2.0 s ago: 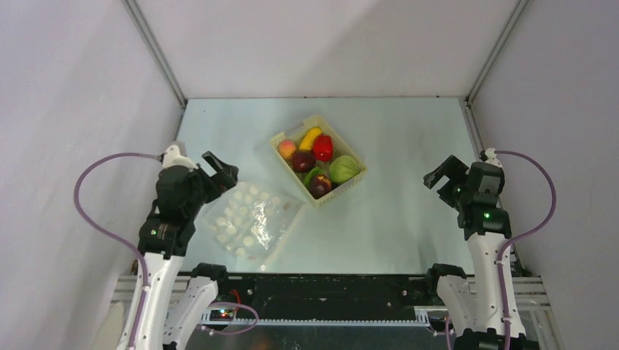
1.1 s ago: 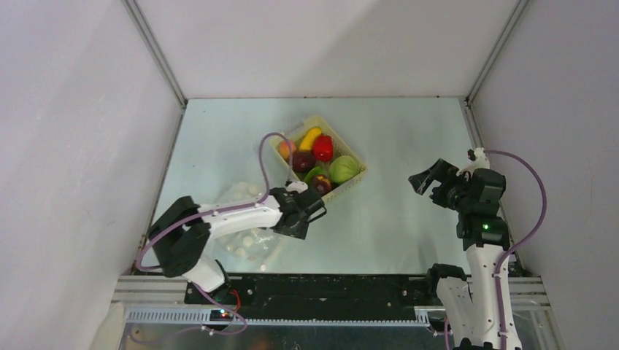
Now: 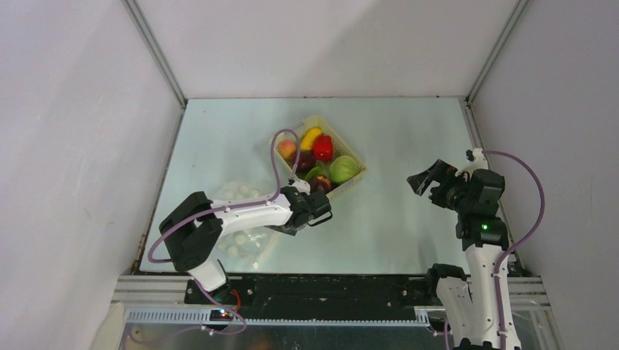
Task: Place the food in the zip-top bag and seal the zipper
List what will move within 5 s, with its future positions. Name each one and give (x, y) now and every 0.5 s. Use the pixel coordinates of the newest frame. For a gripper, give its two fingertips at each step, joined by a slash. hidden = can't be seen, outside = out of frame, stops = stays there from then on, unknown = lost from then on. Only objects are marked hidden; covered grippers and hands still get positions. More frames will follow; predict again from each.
clear zip-top bag: (246, 222) (243, 221) (248, 213) (266, 209) (270, 210) (275, 210) (293, 207) (320, 203) (338, 201) (338, 202) (294, 206)
left gripper: (288, 226)/(285, 230) (283, 224)/(281, 228) (281, 215)/(279, 219) (284, 206)/(281, 210) (281, 208)/(278, 212) (281, 209)/(278, 214) (297, 206)/(293, 213) (316, 201)/(312, 207) (318, 204)/(315, 208) (308, 209)/(306, 212) (278, 207)/(275, 211)
right gripper: (407, 182)/(430, 198) (408, 182)/(431, 199) (386, 188)/(417, 205) (318, 221)/(348, 227) (301, 217)/(318, 223) (291, 212)/(296, 218) (308, 210)/(313, 215) (335, 208)/(339, 212) (367, 200)/(371, 205) (378, 198)/(385, 203) (312, 207)/(342, 206)

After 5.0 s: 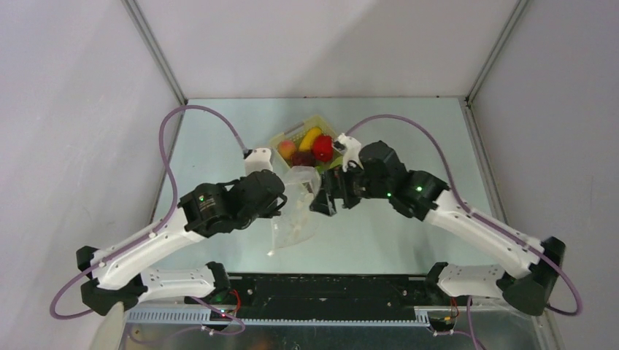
clear zip-top bag: (295, 206) (259, 203) (233, 197) (255, 197) (258, 199) (259, 199) (260, 199) (264, 198) (269, 197) stops
dark red and yellow apple: hidden (320, 187) (320, 187) (320, 187) (320, 187) (319, 187) (319, 178) (306, 178) (297, 179) (294, 181) (258, 209)
left gripper: (280, 207)/(277, 211) (246, 207)/(243, 211) (230, 200)/(227, 203) (264, 188)/(261, 192) (268, 190)/(265, 194) (268, 190)/(265, 194) (270, 189)/(267, 193) (274, 187)/(272, 191) stops
right gripper: (311, 208)/(342, 207) (318, 183)/(341, 188) (317, 184)/(337, 185) (313, 189)/(334, 188) (311, 188)/(331, 187) (311, 188)/(330, 187) (312, 180)/(330, 183) (303, 179)/(320, 187) (295, 180)/(312, 189) (291, 181)/(307, 191) (288, 182)/(308, 193)

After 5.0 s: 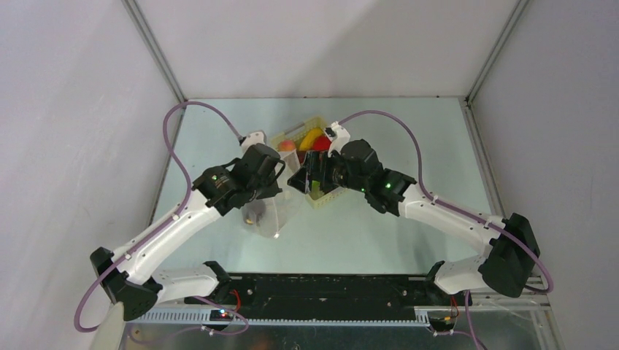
pale green cabbage: hidden (341, 171) (341, 171) (341, 171) (341, 171) (342, 169) (342, 165) (338, 163) (305, 176) (301, 180) (298, 183)
right gripper: (288, 182)/(309, 193) (318, 169)/(337, 179) (335, 170)/(354, 175) (332, 169)/(353, 174) (331, 170)/(353, 176) (334, 168)/(353, 176) (339, 162)/(353, 175) (339, 159)/(349, 176) (310, 173)/(324, 189) (303, 176)/(318, 193) (299, 180)/(310, 196)

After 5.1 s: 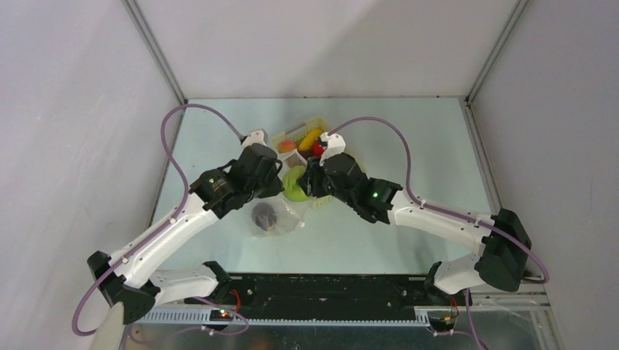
clear zip-top bag: (277, 197) (274, 198) (274, 199) (274, 201) (271, 201) (260, 203) (257, 203) (260, 202) stops
dark red and yellow apple: (264, 217) (256, 214) (255, 214) (254, 215) (252, 215) (239, 216) (235, 216) (239, 214) stops
pale green cabbage: (298, 184) (282, 210) (279, 212) (277, 213) (274, 212) (262, 213) (258, 212) (262, 210) stops
left gripper: (280, 188)/(278, 191) (280, 189)/(278, 193) (275, 189)/(272, 193) (268, 189)/(266, 193) (263, 189)/(260, 192) (252, 190)/(249, 194) (250, 189)/(247, 193) (253, 187)/(250, 191) (256, 186)/(253, 190) stops
right gripper: (299, 180)/(309, 196) (285, 187)/(300, 200) (293, 183)/(310, 195) (303, 179)/(322, 189) (307, 178)/(329, 185) (308, 171)/(328, 174) (306, 172)/(325, 172) (306, 177)/(325, 175) (305, 178)/(324, 180) (303, 177)/(323, 186) (301, 177)/(320, 185)

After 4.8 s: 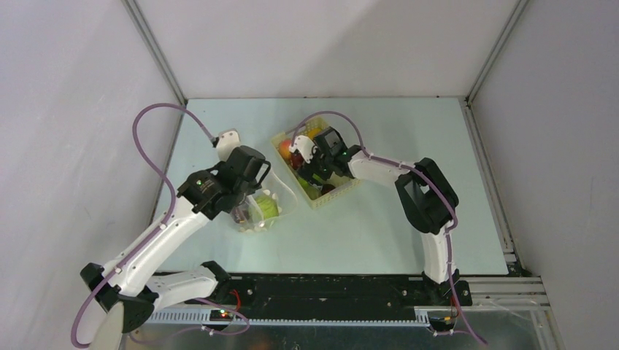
clear zip-top bag: (261, 200) (261, 200) (261, 200) (262, 200) (262, 200) (264, 199) (272, 199) (276, 200) (277, 200) (269, 201) (262, 201)
dark red and yellow apple: (242, 212) (242, 212) (242, 212) (242, 212) (242, 212) (243, 210) (256, 211) (260, 211) (260, 211) (251, 210) (241, 210)
pale green cabbage: (264, 209) (264, 209) (264, 209) (264, 209) (264, 209) (266, 210) (278, 211) (281, 211) (281, 212) (273, 212) (264, 212)
bright green starfruit: (310, 179) (311, 180) (311, 180) (313, 173) (315, 166) (312, 171) (299, 188) (294, 204) (292, 208) (282, 206) (274, 204)
left gripper: (258, 186)/(255, 189) (258, 186)/(255, 189) (261, 185)/(258, 189) (262, 185)/(259, 189) (264, 185)/(261, 189) (268, 184)/(265, 188) (270, 185)/(267, 189) (273, 186)/(270, 189) (272, 186)/(269, 190) (263, 186)/(260, 189) (255, 184)/(252, 188)
right gripper: (302, 175)/(321, 184) (299, 182)/(318, 188) (304, 178)/(318, 187) (309, 170)/(322, 182) (315, 162)/(326, 177) (314, 174)/(328, 188) (298, 196)/(313, 207) (291, 203)/(305, 214) (288, 201)/(303, 212) (308, 178)/(322, 192) (326, 163)/(339, 174)

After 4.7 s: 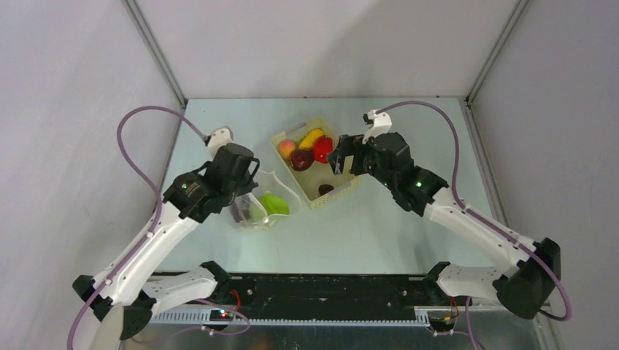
small dark red fruit: (326, 189) (326, 189) (326, 189) (326, 189) (326, 189) (325, 189) (325, 188) (324, 179) (314, 181) (283, 196) (278, 200)
right gripper: (329, 160)/(340, 173) (323, 167)/(337, 175) (317, 174)/(334, 178) (312, 182)/(331, 180) (317, 190)/(333, 184) (318, 191)/(331, 186) (319, 189)/(330, 185) (317, 177)/(329, 176) (308, 177)/(319, 182) (277, 190)/(288, 200) (272, 195)/(282, 205)

